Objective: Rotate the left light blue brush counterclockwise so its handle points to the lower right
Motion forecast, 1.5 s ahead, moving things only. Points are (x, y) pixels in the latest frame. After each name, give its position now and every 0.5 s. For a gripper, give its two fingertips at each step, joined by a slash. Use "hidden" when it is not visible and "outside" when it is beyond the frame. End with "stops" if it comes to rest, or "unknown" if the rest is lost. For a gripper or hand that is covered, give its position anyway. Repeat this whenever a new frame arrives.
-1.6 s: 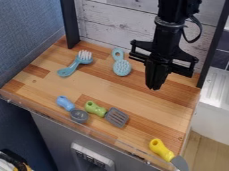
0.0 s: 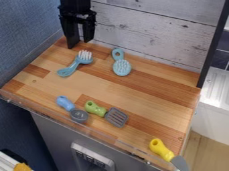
black robot gripper: (70, 39)/(87, 42) (73, 50)/(89, 54) (75, 54)/(89, 59) (81, 56)/(86, 58)

